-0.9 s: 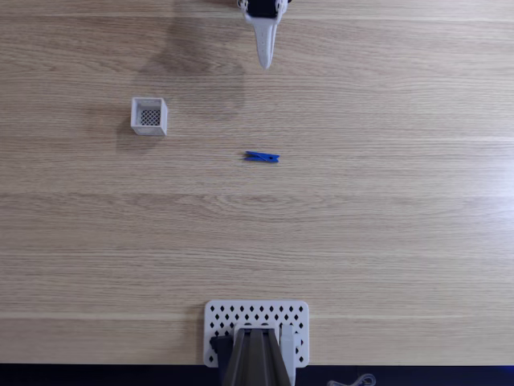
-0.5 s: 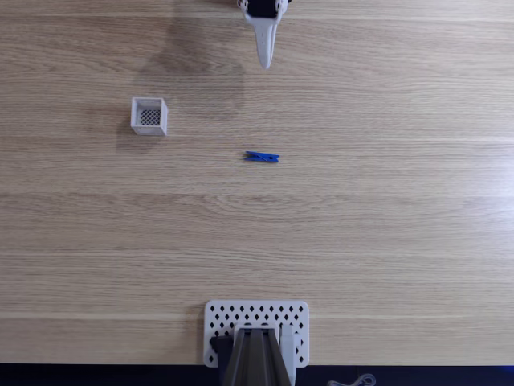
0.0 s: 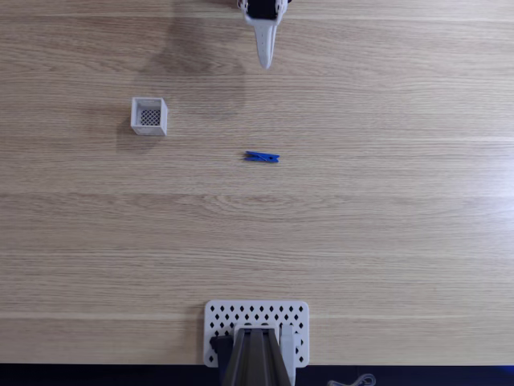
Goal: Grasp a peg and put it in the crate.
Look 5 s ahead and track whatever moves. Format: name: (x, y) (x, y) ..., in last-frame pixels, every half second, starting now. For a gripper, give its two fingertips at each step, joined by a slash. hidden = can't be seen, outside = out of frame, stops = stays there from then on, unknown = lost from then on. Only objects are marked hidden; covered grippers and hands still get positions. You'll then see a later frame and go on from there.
blue clothes peg: (262, 157) (262, 157) (262, 157) (262, 157) (262, 157) (262, 158) (254, 144) (212, 107) (158, 91) (147, 98) (136, 105)
gripper: (269, 66)/(269, 66) (269, 65)/(269, 65) (260, 93)/(260, 93) (271, 138)/(270, 141) (271, 148)/(270, 162) (271, 152)/(271, 155) (267, 137)/(268, 140) (218, 103)/(220, 105) (163, 92)/(166, 93) (158, 102)/(161, 104) (141, 107)/(144, 109)

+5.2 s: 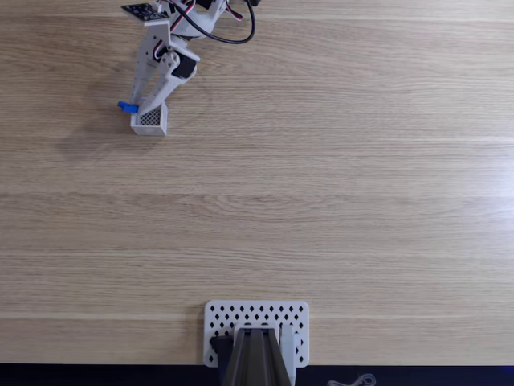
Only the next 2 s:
blue clothes peg: (132, 108) (145, 122) stops
gripper: (141, 107)/(144, 110) (140, 108)/(145, 111) (222, 96)/(222, 96) (268, 69)/(268, 69) (271, 67)/(271, 67)

